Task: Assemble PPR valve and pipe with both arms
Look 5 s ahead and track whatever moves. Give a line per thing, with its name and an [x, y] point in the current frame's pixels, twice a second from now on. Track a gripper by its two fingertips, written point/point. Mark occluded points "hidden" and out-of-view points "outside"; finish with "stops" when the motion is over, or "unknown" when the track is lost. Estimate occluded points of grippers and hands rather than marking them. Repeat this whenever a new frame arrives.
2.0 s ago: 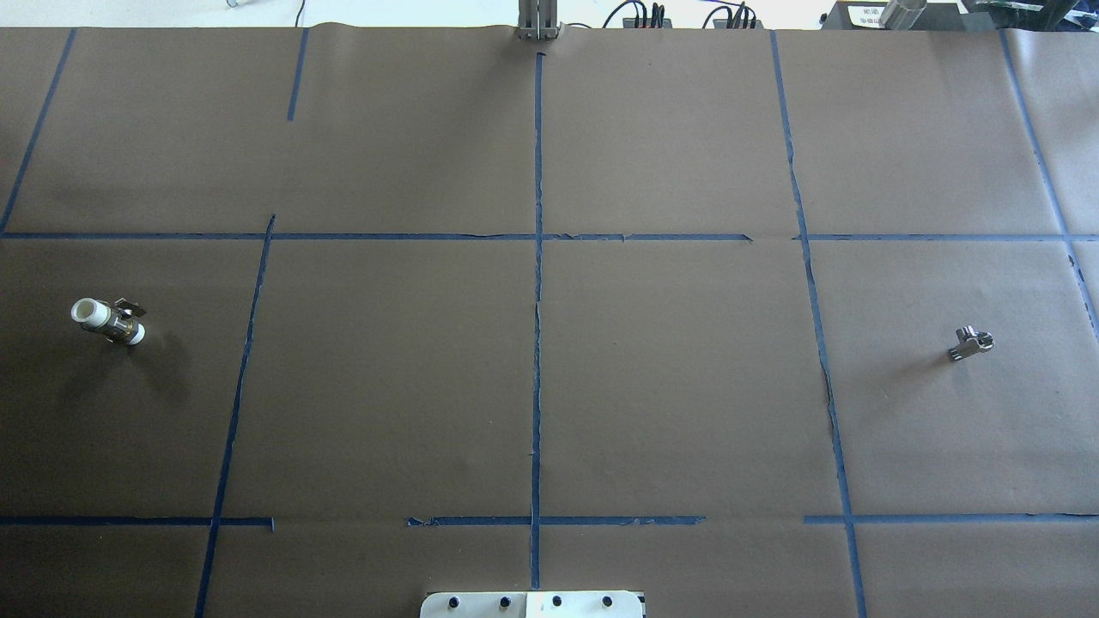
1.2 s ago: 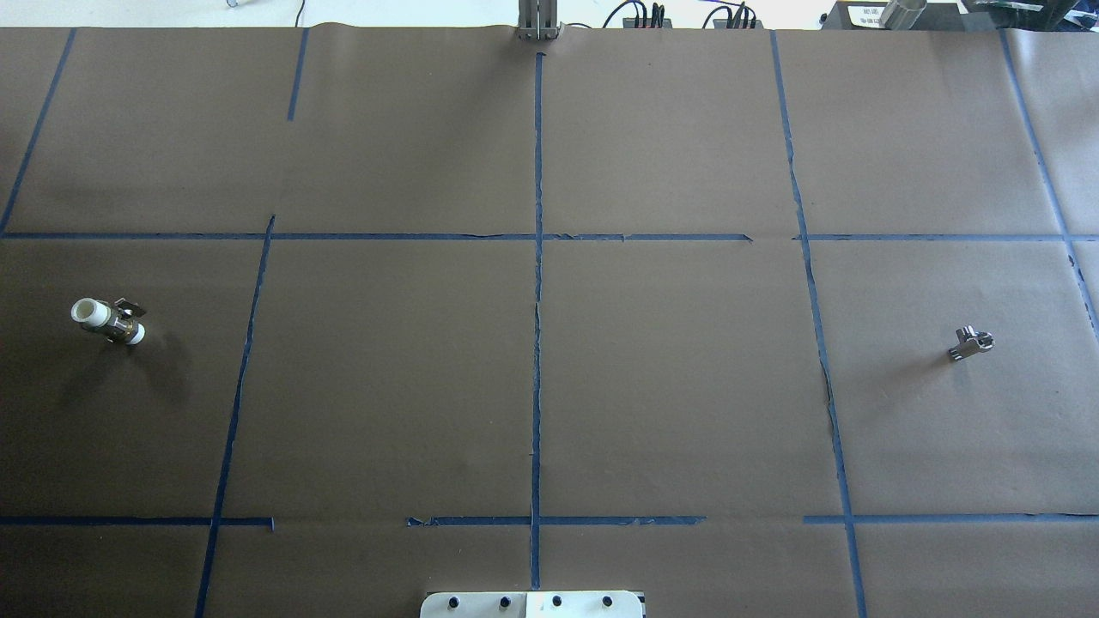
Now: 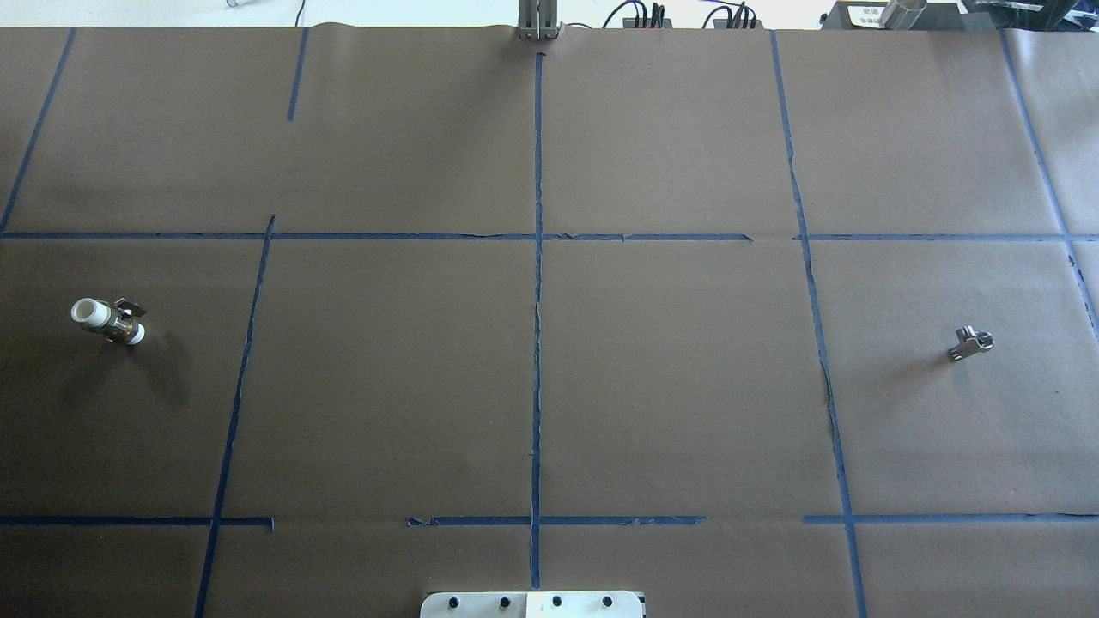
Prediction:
white and metal PPR valve: [108, 321] [108, 321] [108, 321] [108, 321] [108, 321] [109, 321] [117, 316] [151, 300] [252, 295] [436, 322] [521, 324]
robot's left gripper: outside outside outside/[15, 310] [28, 312]/[95, 317] [48, 309]/[114, 315] [71, 309]/[117, 314] [86, 308]/[111, 311] [121, 288]/[146, 288] [274, 293]/[299, 291] [434, 308]/[460, 307] [513, 317]/[539, 316]

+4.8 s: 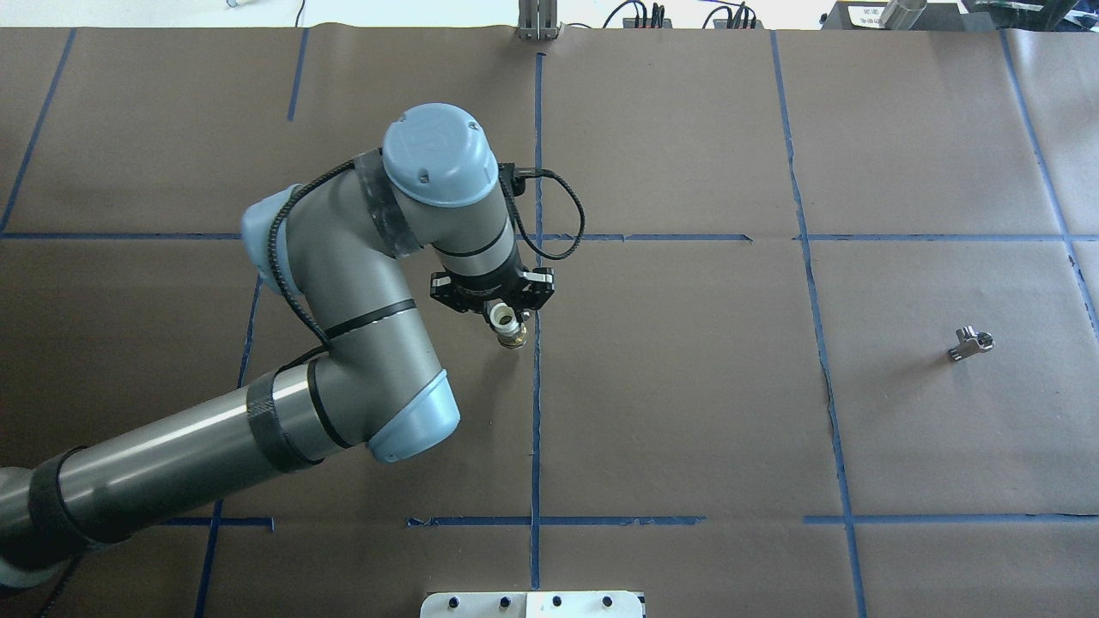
white and metal PPR valve: [507, 324] [538, 323] stops
robot's left gripper: [487, 314]/[513, 313] [526, 315]/[552, 315] [527, 320]/[552, 320] [525, 320]/[551, 319] [522, 321]/[547, 320] [513, 320]/[555, 319] [496, 315]/[566, 314] [471, 311]/[543, 308] [462, 310]/[534, 305] stops
robot's right gripper: outside outside outside outside outside outside outside [1024, 334]/[1088, 327] [979, 352]/[1038, 339] [953, 349]/[1008, 335] [950, 346]/[992, 335]

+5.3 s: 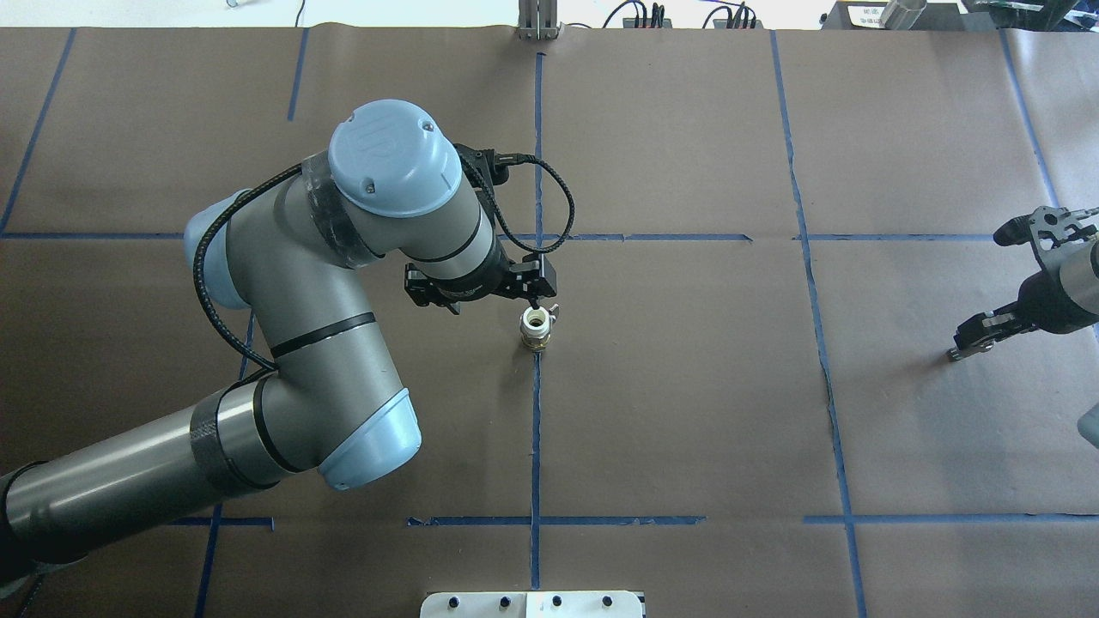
small chrome pipe fitting: [972, 343] [927, 322] [823, 291] [675, 280] [539, 288] [532, 302] [534, 306] stops
robot's left gripper: [462, 307]/[534, 302] [458, 296]/[531, 291] [415, 300]/[488, 294] [387, 308]/[457, 303] stops
robot's right gripper: [958, 345]/[979, 340] [930, 325]/[947, 323] [765, 281]/[784, 285] [590, 277]/[611, 285] [520, 286]/[540, 294] [516, 301]/[536, 308] [521, 303]/[542, 311] [525, 301]/[545, 309] [528, 301]/[548, 309] [525, 304]/[551, 314] [514, 302]/[559, 319]

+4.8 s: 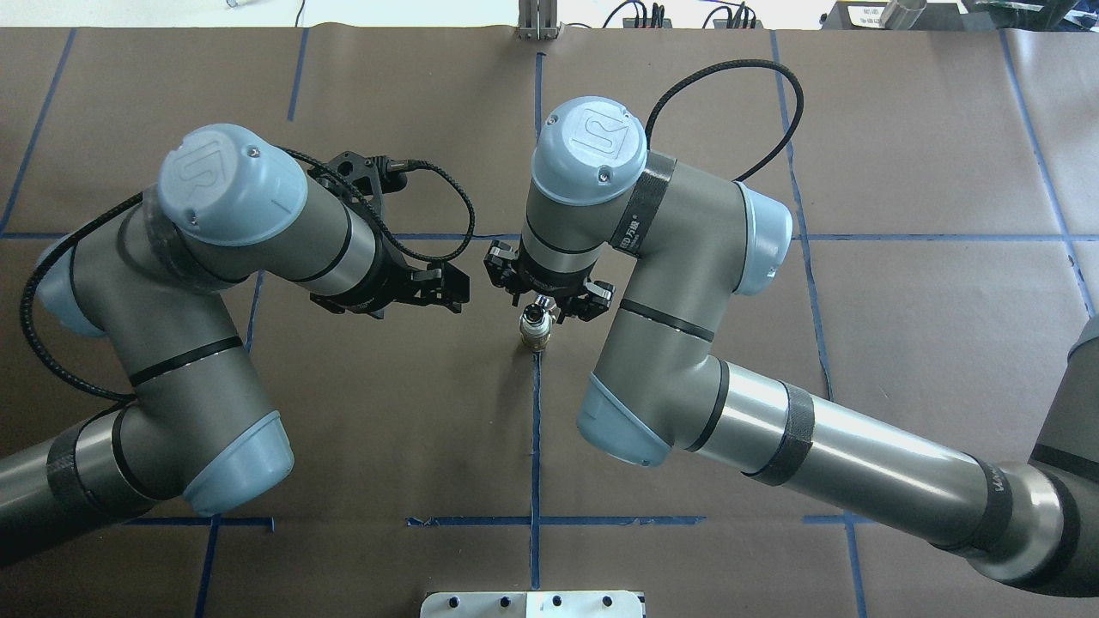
robot's left gripper: [386, 311]/[457, 305] [383, 309]/[454, 303] [334, 317]/[406, 312] [233, 312]/[304, 318] [67, 280]/[135, 303] outside outside outside outside outside outside
robot's right gripper: [520, 306]/[554, 318] [513, 286]/[580, 312] [658, 277]/[729, 307] [869, 277]/[944, 287] [1053, 261]/outside outside outside outside outside outside outside

